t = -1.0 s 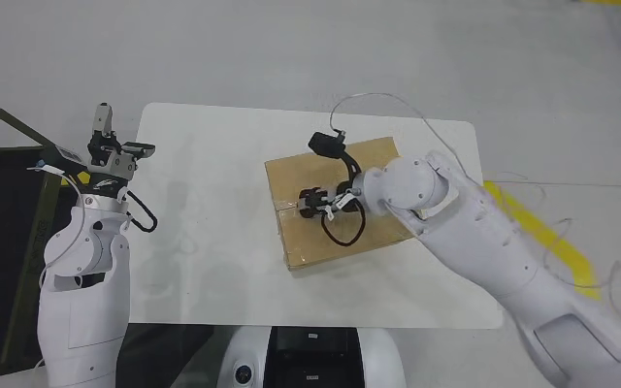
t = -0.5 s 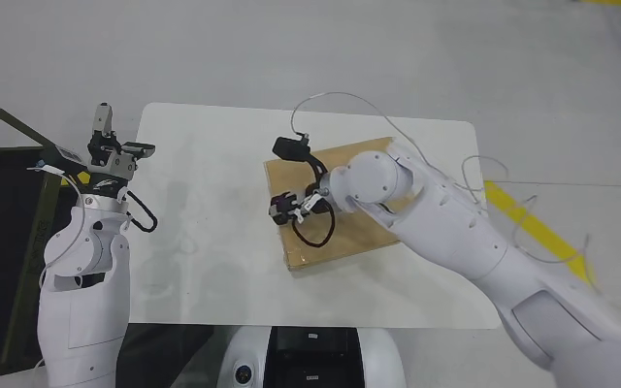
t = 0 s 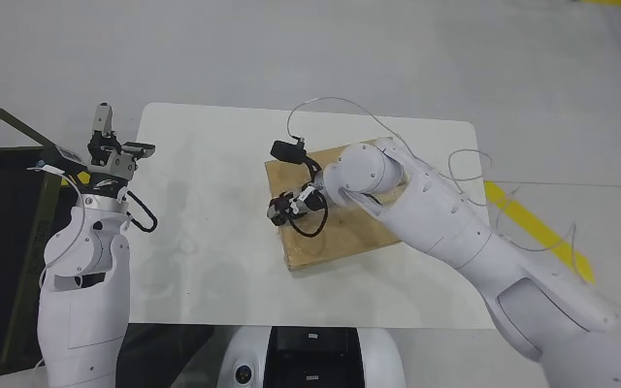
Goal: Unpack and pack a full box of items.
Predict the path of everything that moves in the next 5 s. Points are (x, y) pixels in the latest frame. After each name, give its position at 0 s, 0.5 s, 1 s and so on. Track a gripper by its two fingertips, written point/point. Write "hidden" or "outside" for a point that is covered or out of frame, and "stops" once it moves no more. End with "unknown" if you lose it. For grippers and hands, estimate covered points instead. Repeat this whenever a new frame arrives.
robot's right gripper: (269, 215)/(269, 215) (275, 217)/(275, 217) (284, 212)/(285, 212) (312, 203)/(313, 203) (343, 193)/(343, 193) (347, 193)/(347, 193) (319, 197)/(319, 197) (338, 186)/(339, 186) (376, 178)/(376, 178) (389, 177)/(390, 177) (364, 178)/(364, 179)

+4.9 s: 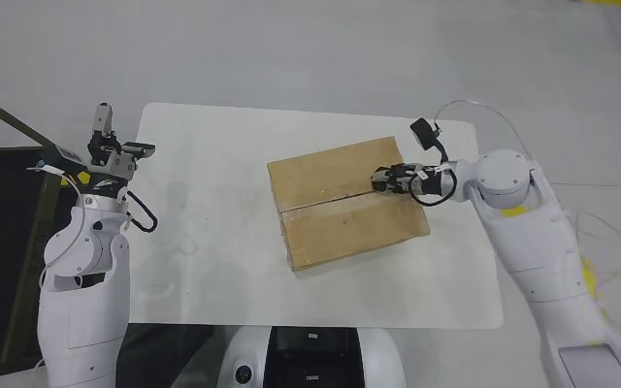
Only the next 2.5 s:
robot's right gripper: (369, 177)/(370, 177) (379, 172)/(379, 172) (402, 169)/(403, 169) (416, 164)/(416, 164) (447, 150)/(447, 150) (451, 139)/(448, 160)

